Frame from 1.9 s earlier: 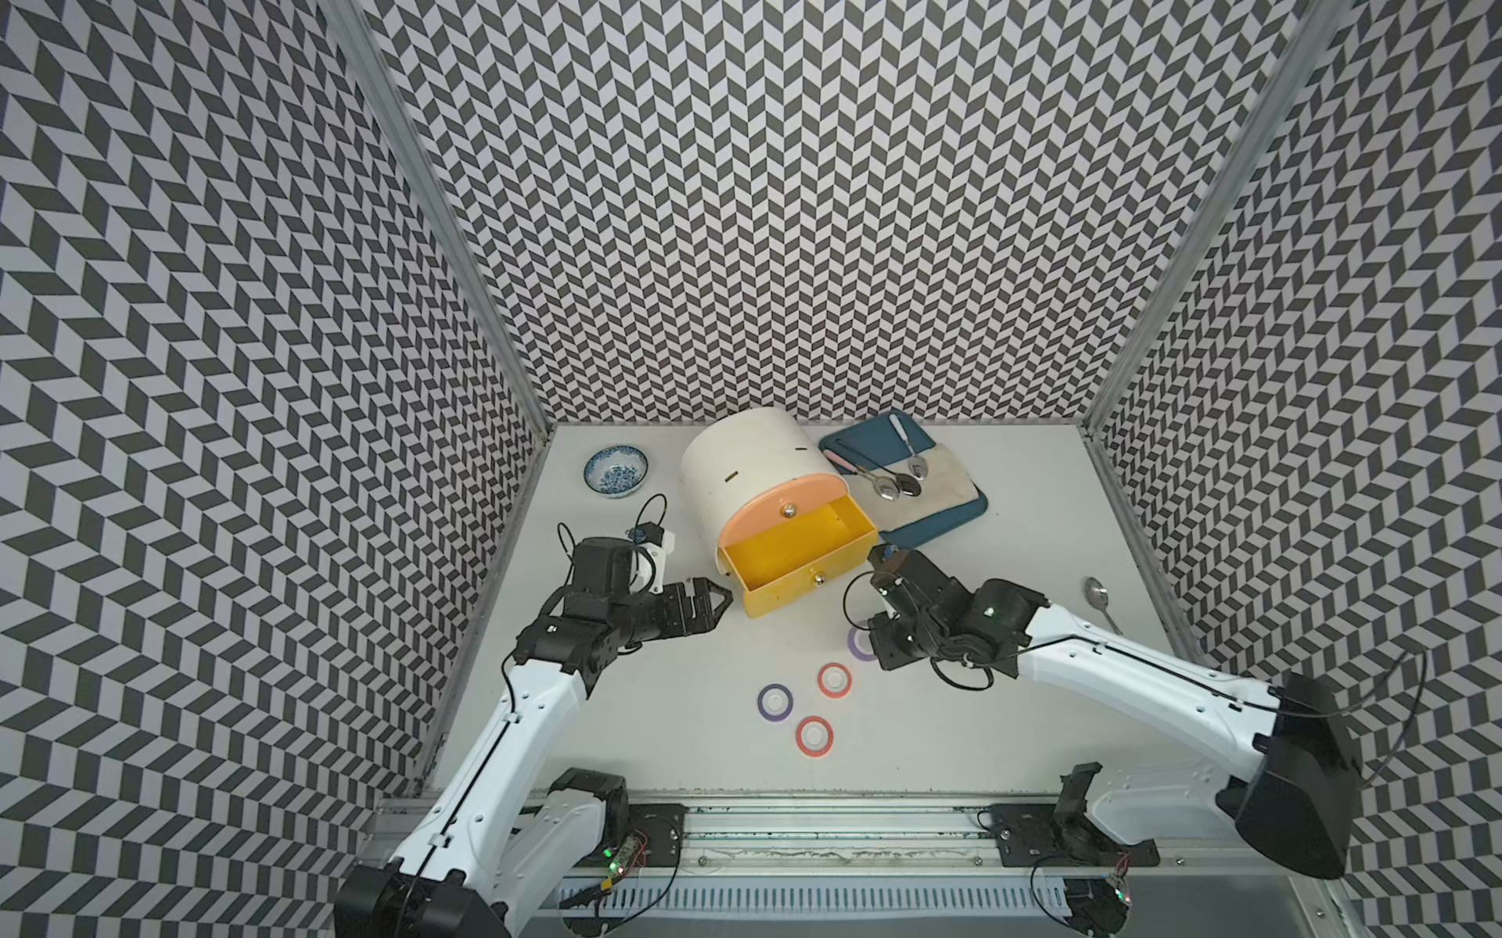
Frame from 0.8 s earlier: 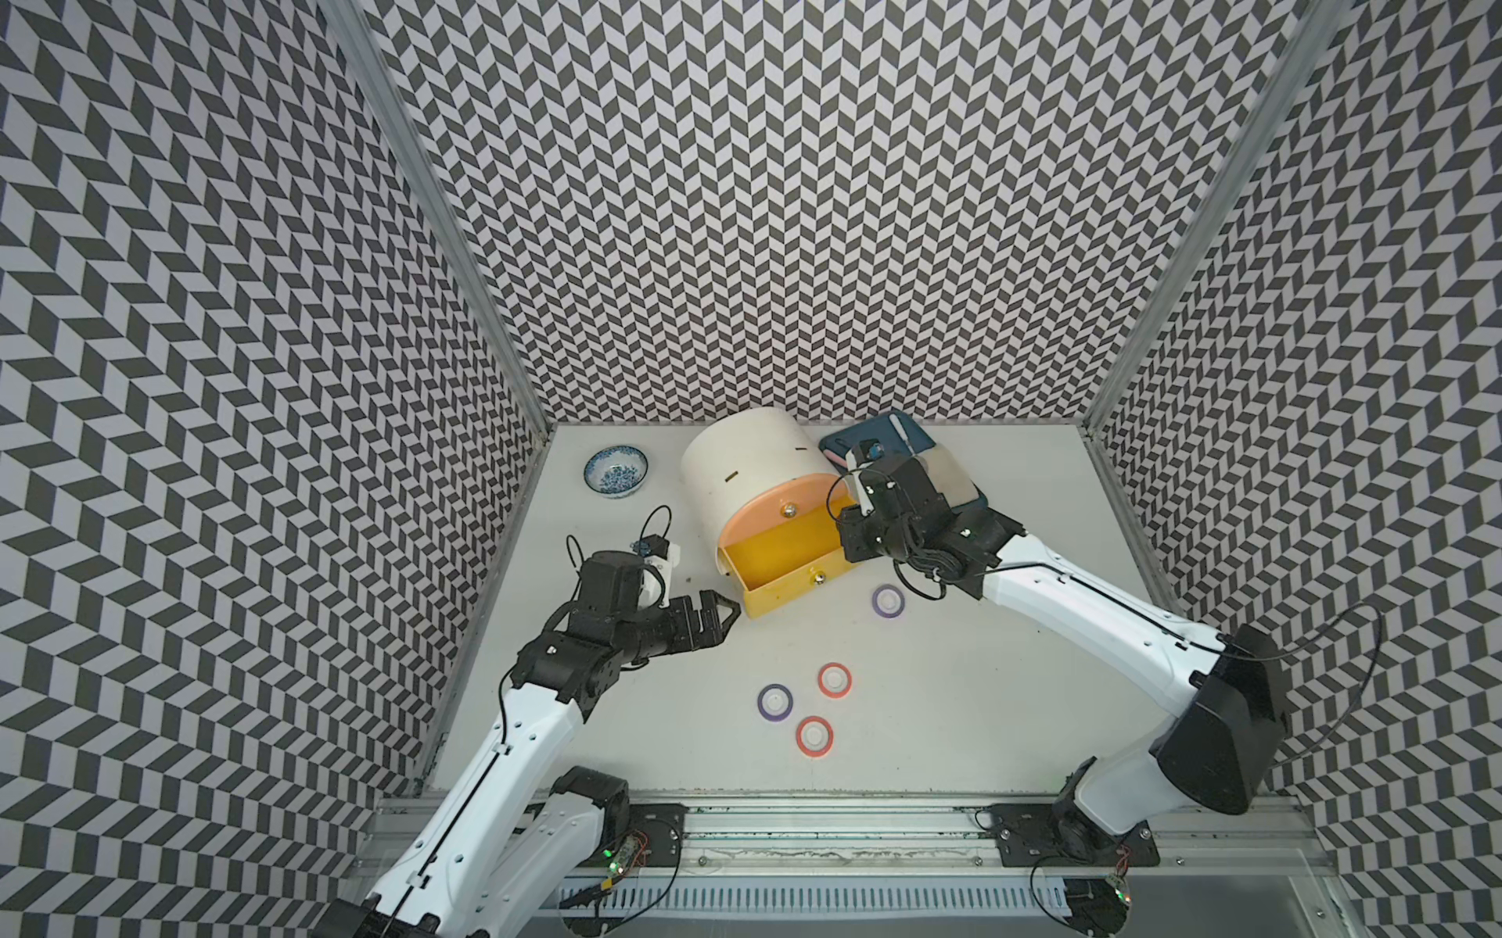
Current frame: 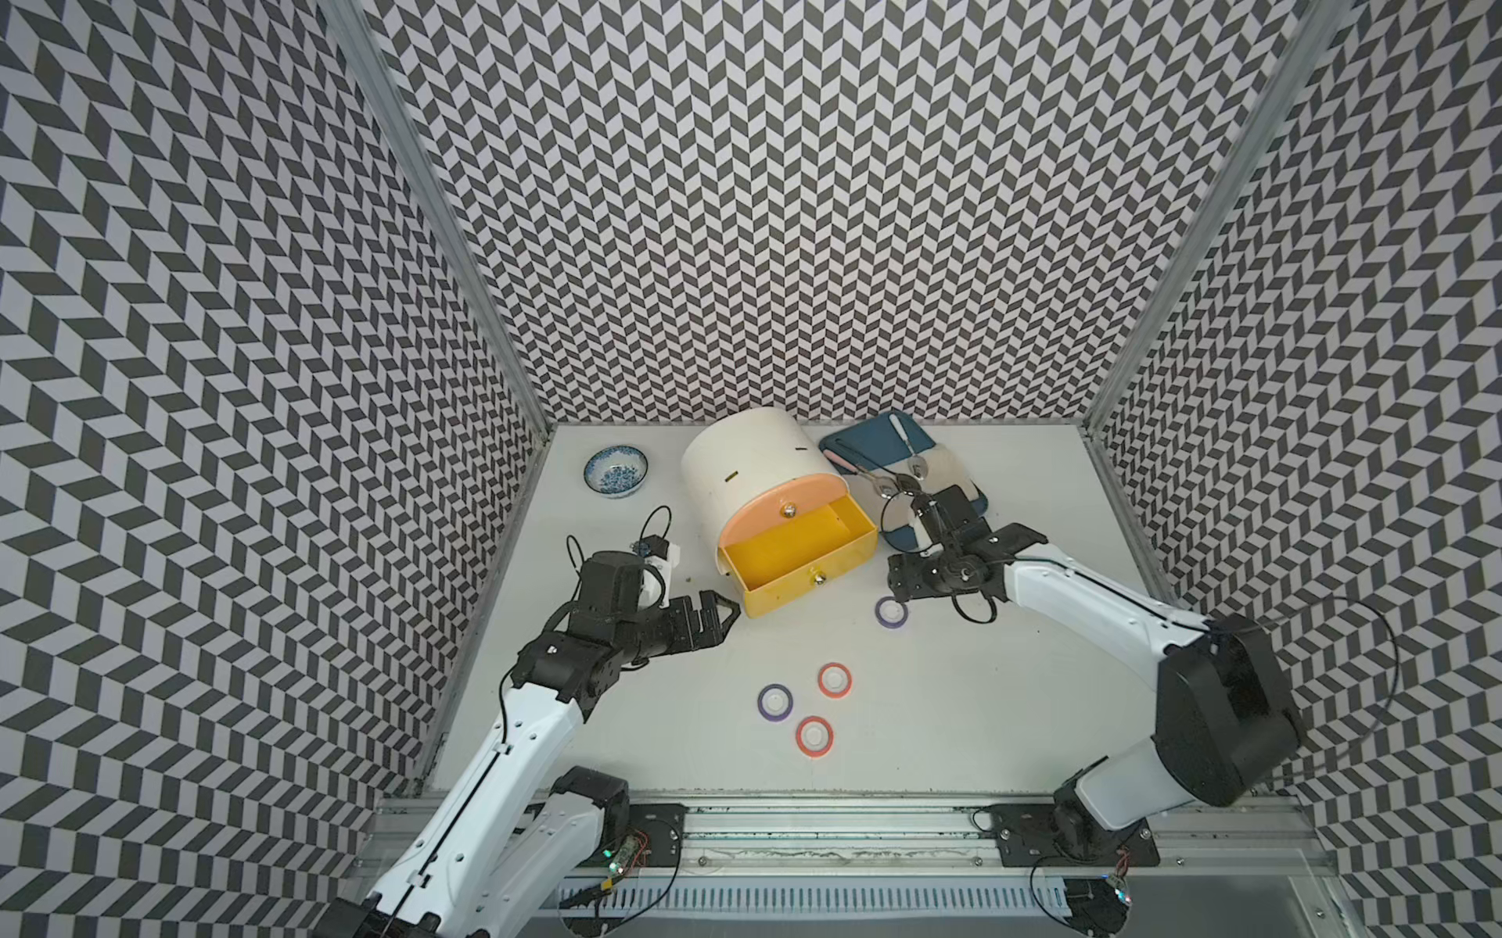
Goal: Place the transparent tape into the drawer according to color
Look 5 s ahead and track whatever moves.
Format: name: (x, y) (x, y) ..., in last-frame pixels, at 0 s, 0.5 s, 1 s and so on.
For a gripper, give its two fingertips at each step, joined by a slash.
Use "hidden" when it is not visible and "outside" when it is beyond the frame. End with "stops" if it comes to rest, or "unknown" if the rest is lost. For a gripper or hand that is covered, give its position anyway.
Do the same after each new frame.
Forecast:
purple tape ring: (889, 612) (889, 612) (889, 612) (904, 614) (904, 612) (911, 607) (915, 555) (873, 524) (839, 526) (829, 536) (824, 549)
robot's left gripper: (689, 620)/(739, 610) (691, 620)/(740, 611) (692, 621)/(741, 611) (693, 621)/(742, 612) (694, 621)/(743, 613) (694, 621)/(743, 613) (693, 621)/(742, 613) (692, 620)/(740, 612) (691, 626)/(739, 617) (694, 634)/(743, 625) (711, 658)/(765, 657)
robot's right gripper: (890, 582)/(937, 576) (890, 605)/(931, 599) (894, 612)/(927, 606) (907, 612)/(926, 609) (911, 611)/(919, 610) (921, 604)/(930, 603) (926, 549)/(935, 549) (888, 527)/(897, 526) (839, 524)/(848, 523) (824, 526)/(850, 522) (820, 528)/(866, 520)

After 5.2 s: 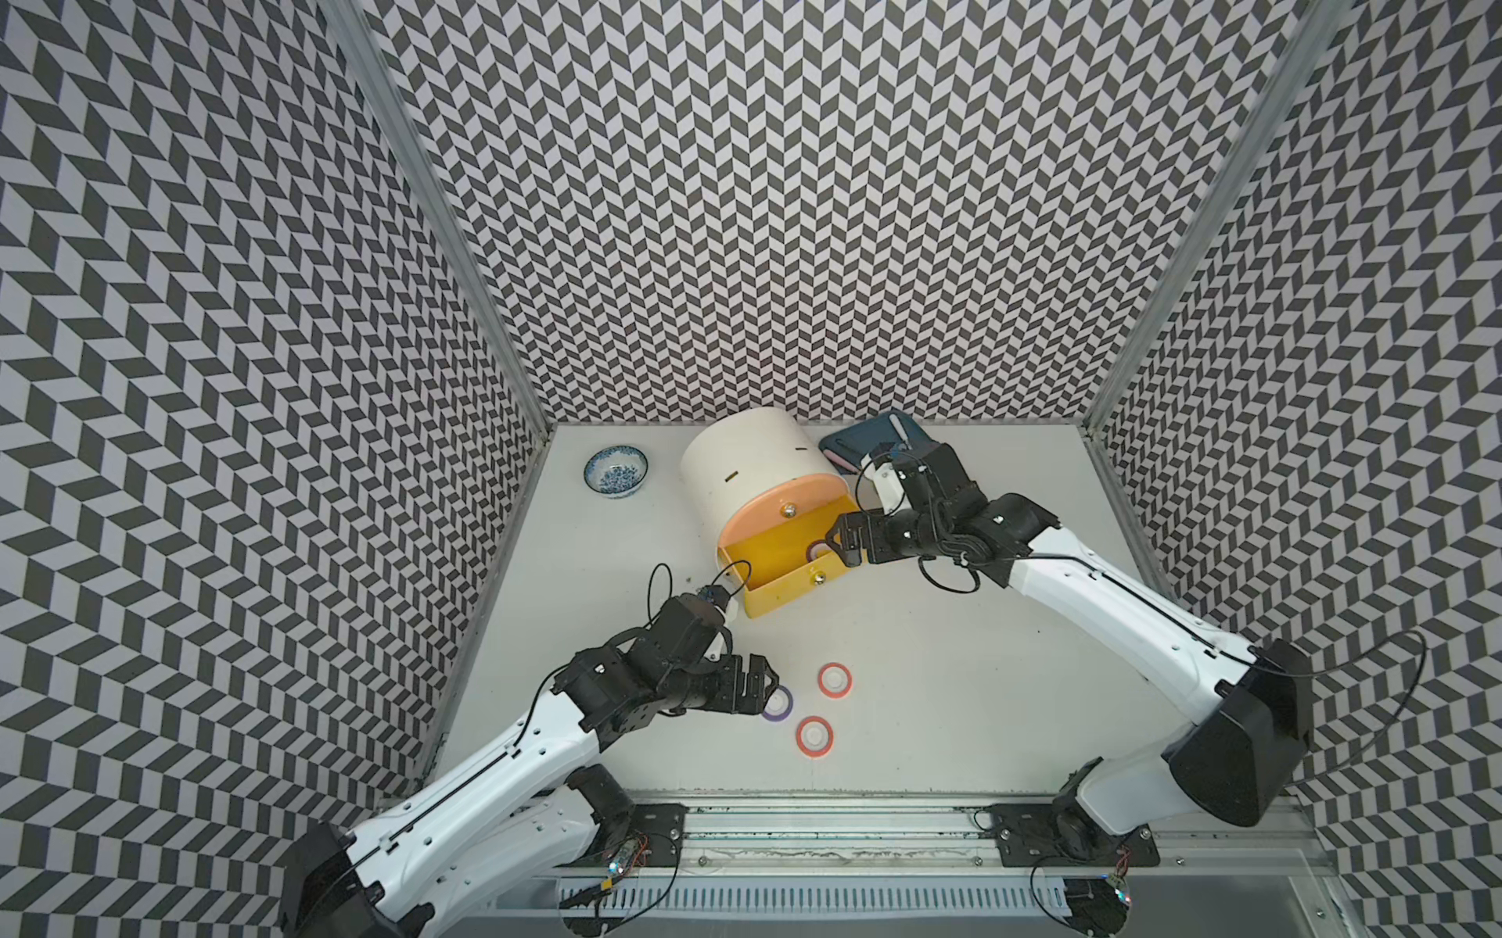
robot's left gripper: (719, 678)/(776, 682) (733, 706)/(789, 712) (737, 703)/(780, 705) (737, 703)/(776, 705) (749, 700)/(770, 703) (768, 700)/(775, 701) (748, 702)/(756, 703) (742, 676)/(750, 676) (754, 626)/(755, 626) (758, 682)/(807, 695) (755, 690)/(795, 699)
robot's right gripper: (827, 539)/(881, 530) (852, 552)/(907, 542) (870, 553)/(926, 545) (874, 553)/(930, 547) (875, 554)/(930, 548) (875, 554)/(930, 548) (875, 555)/(930, 548) (875, 554)/(930, 548) (877, 552)/(932, 547) (880, 564)/(935, 558) (884, 568)/(939, 562)

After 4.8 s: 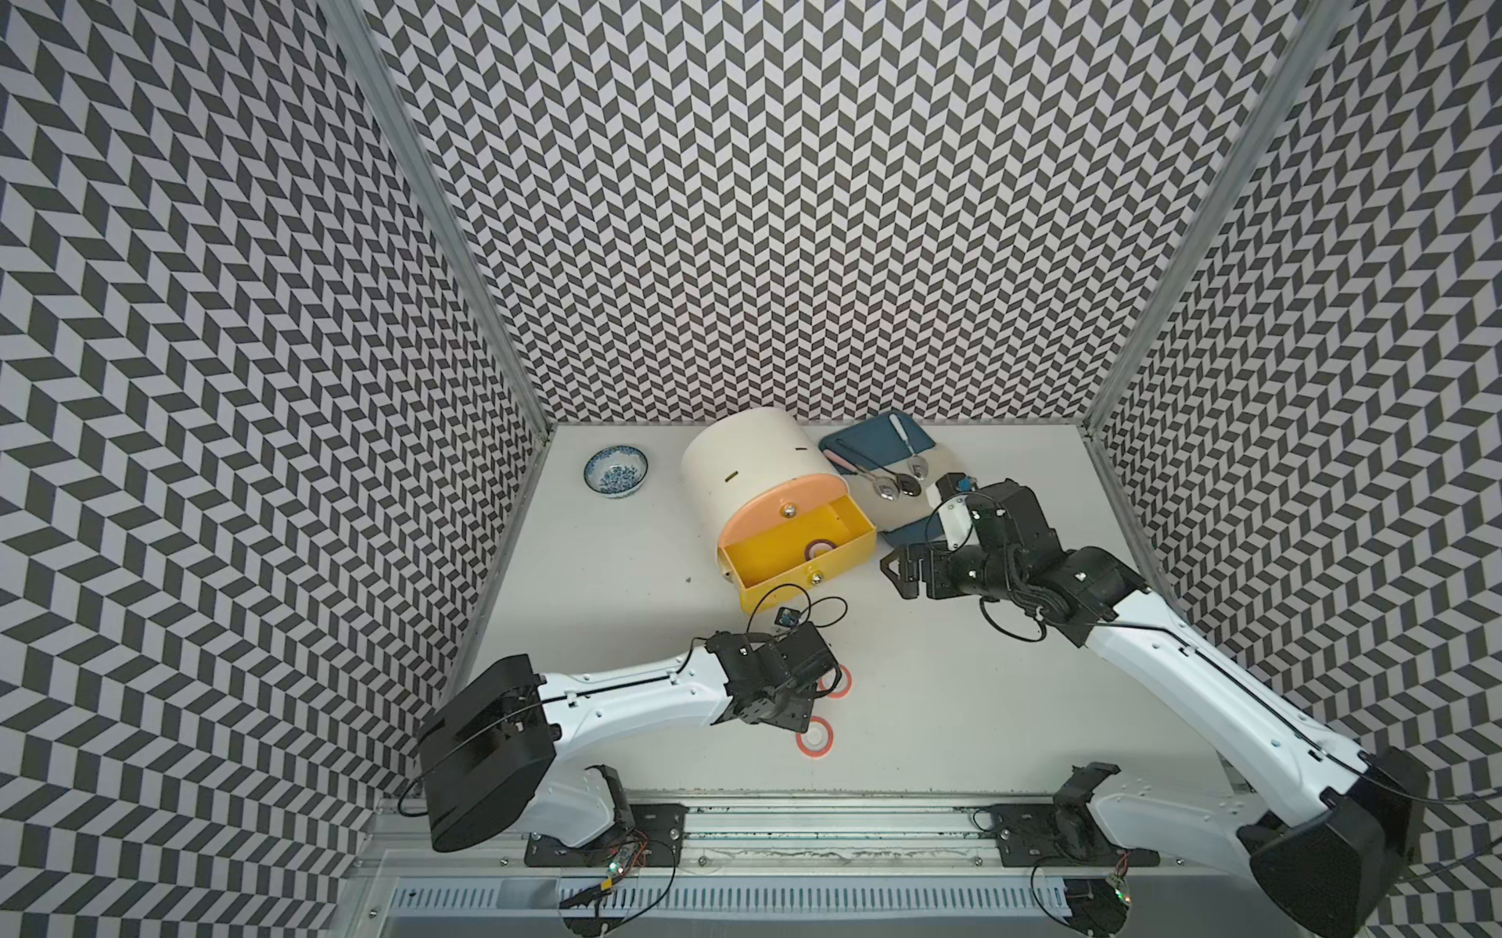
robot's left gripper: (758, 693)/(802, 705) (756, 683)/(794, 691) (764, 687)/(791, 695) (777, 693)/(788, 698) (776, 694)/(785, 697) (760, 685)/(770, 689) (767, 627)/(778, 629) (759, 537)/(770, 538) (738, 552)/(771, 556) (724, 531)/(780, 535) (692, 474)/(753, 465)
robot's right gripper: (882, 564)/(937, 559) (889, 566)/(944, 562) (896, 565)/(951, 561) (899, 563)/(954, 559) (900, 563)/(954, 559) (902, 561)/(956, 558) (903, 561)/(957, 557) (904, 560)/(958, 557) (902, 561)/(954, 558) (866, 591)/(912, 579) (829, 587)/(866, 570)

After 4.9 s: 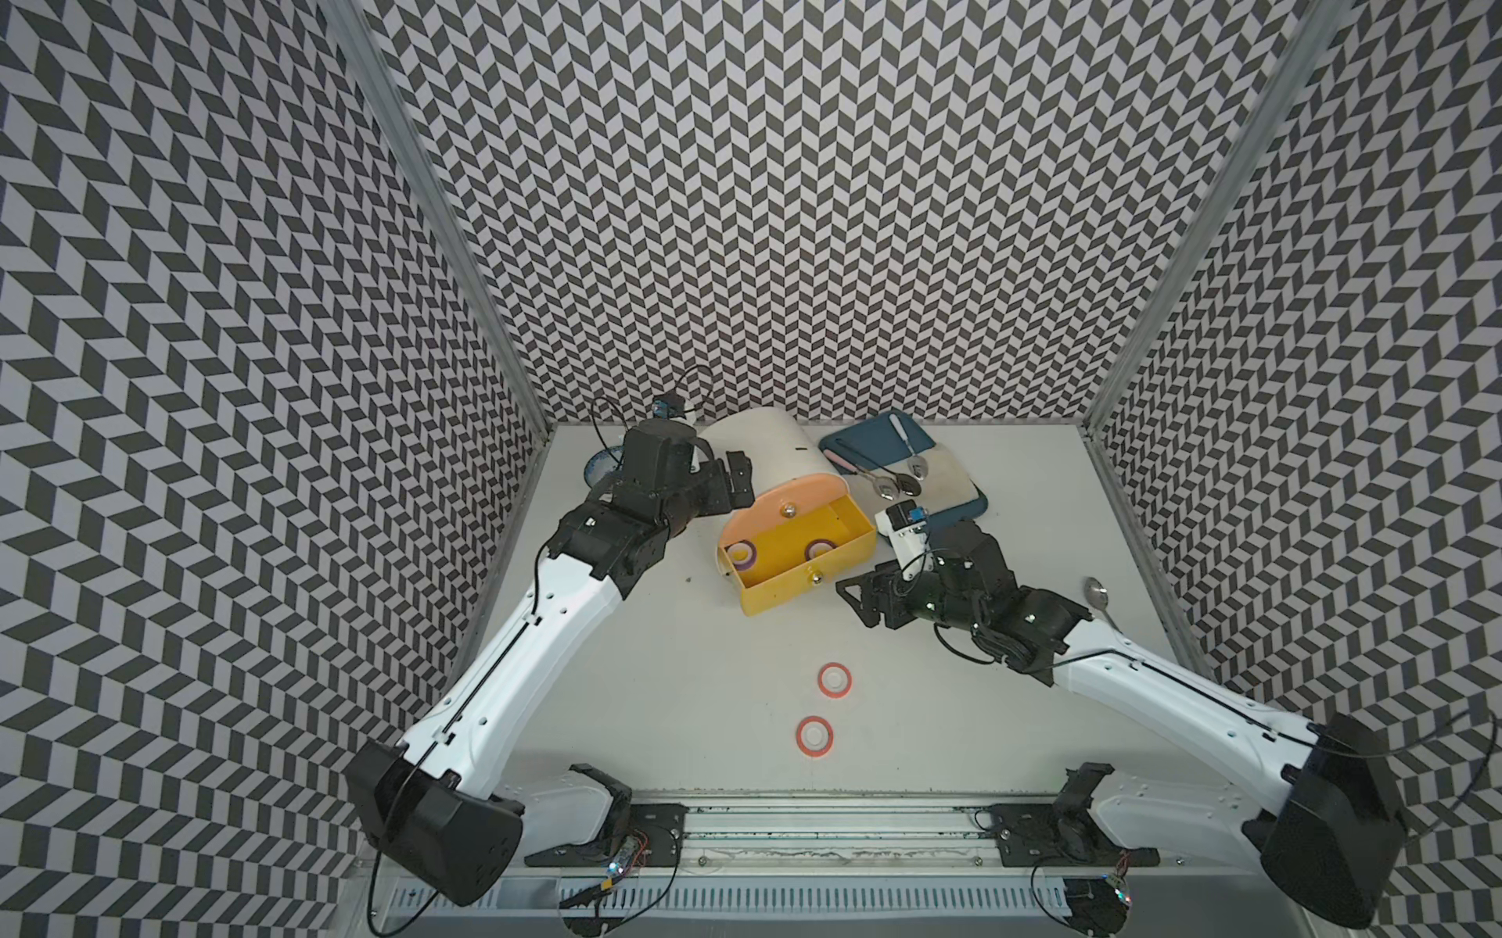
yellow drawer: (798, 553) (798, 553) (793, 546) (786, 537) (781, 530) stops
robot's right gripper: (836, 588)/(874, 572) (807, 585)/(842, 569) (788, 578)/(821, 563) (776, 559)/(807, 547) (768, 549)/(798, 537) (766, 543)/(796, 533) (768, 552)/(800, 542) (778, 593)/(804, 587) (788, 579)/(807, 581) (783, 574)/(798, 578) (782, 561)/(795, 566)

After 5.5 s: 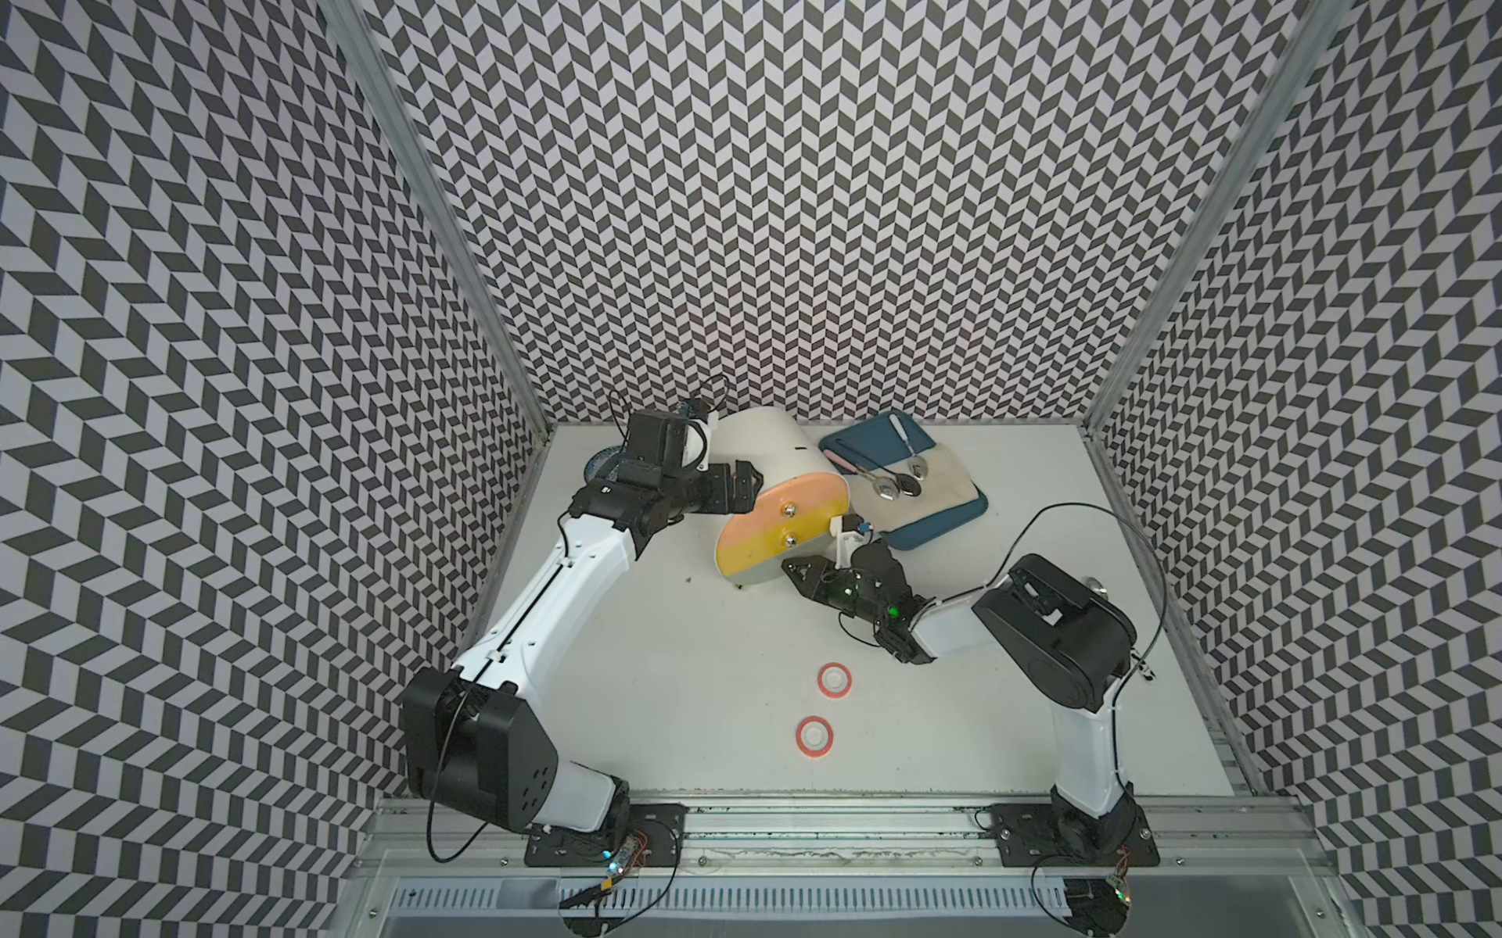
red tape ring: (833, 680) (833, 680) (833, 680) (833, 680) (833, 680) (833, 680) (833, 680) (833, 680) (831, 672) (825, 613) (807, 572)
grey-green drawer: (784, 549) (796, 565) (804, 575) stops
robot's left gripper: (707, 480)/(761, 481) (709, 482)/(763, 483) (709, 482)/(763, 483) (707, 490)/(762, 491) (702, 505)/(755, 506) (695, 556)/(747, 557) (696, 572)/(747, 572) (694, 579)/(746, 579) (694, 592)/(744, 591) (695, 616)/(744, 613) (702, 629)/(750, 625)
robot's right gripper: (784, 563)/(791, 566) (801, 584)/(808, 587) (814, 610)/(828, 616) (812, 617)/(842, 618) (834, 671)/(861, 662) (833, 683)/(858, 671) (840, 679)/(848, 674) (840, 678)/(848, 673) (841, 670)/(849, 666) (832, 611)/(840, 608) (830, 571)/(834, 569)

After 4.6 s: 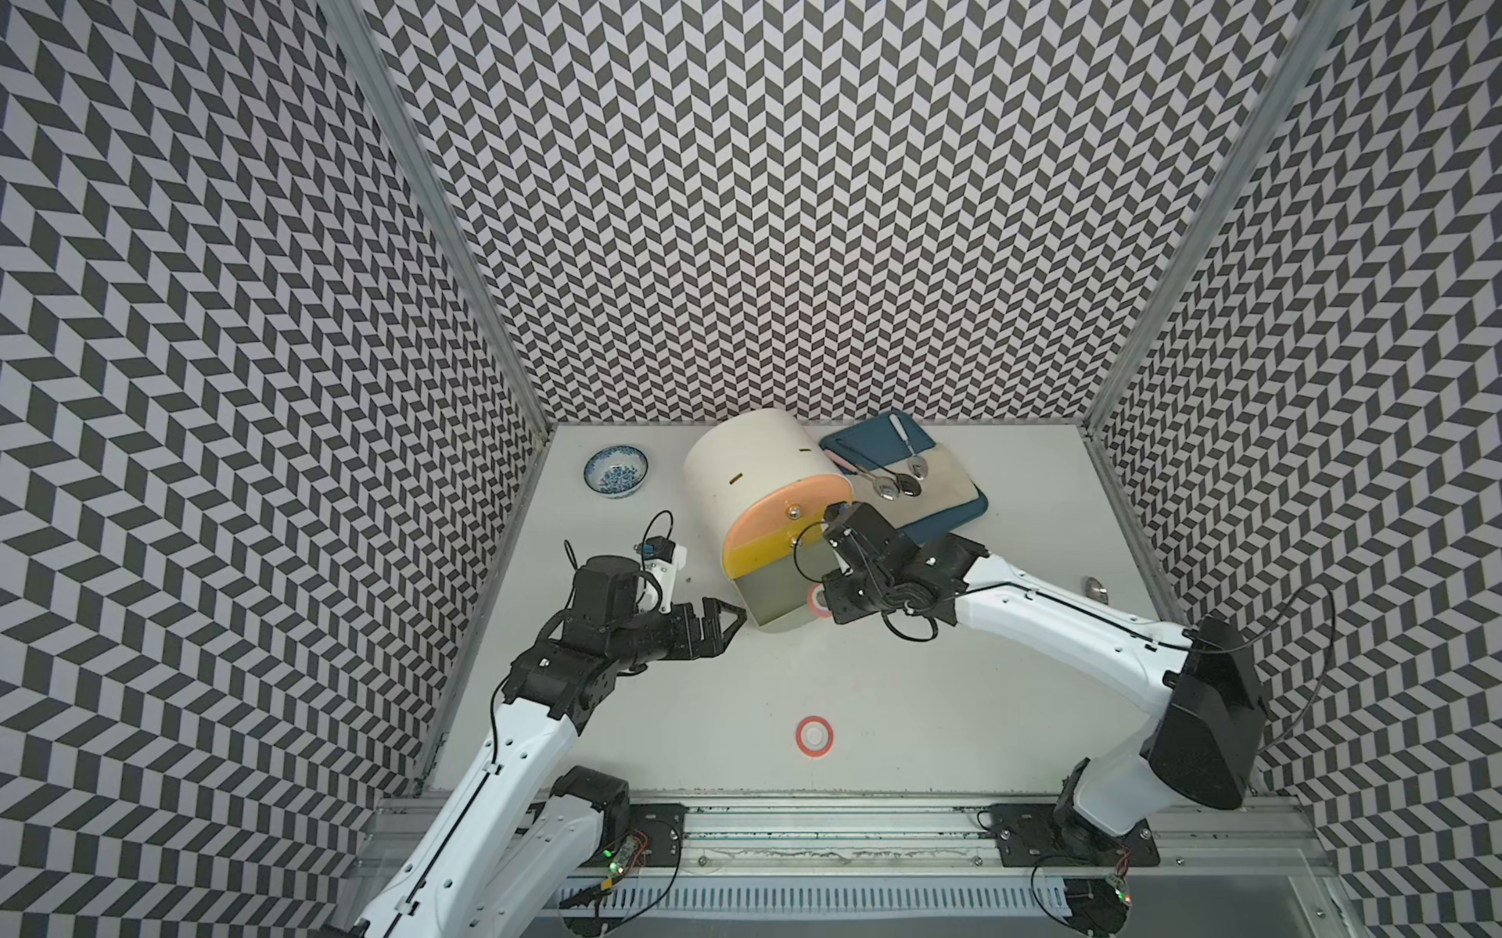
red tape ring: (824, 598) (803, 565) (782, 563) (774, 563) (774, 563) (774, 563) (774, 563) (774, 563) (774, 563) hidden hidden
robot's left gripper: (695, 619)/(744, 615) (707, 635)/(755, 631) (727, 665)/(780, 666) (766, 702)/(819, 722) (784, 715)/(822, 736) (786, 726)/(811, 741) (798, 731)/(808, 737) (799, 730)/(808, 736) (801, 684)/(810, 689) (787, 581)/(797, 583) (768, 581)/(777, 583)
robot's right gripper: (833, 593)/(841, 590) (830, 572)/(833, 571) (821, 577)/(855, 568) (851, 615)/(907, 602) (875, 631)/(929, 623) stops

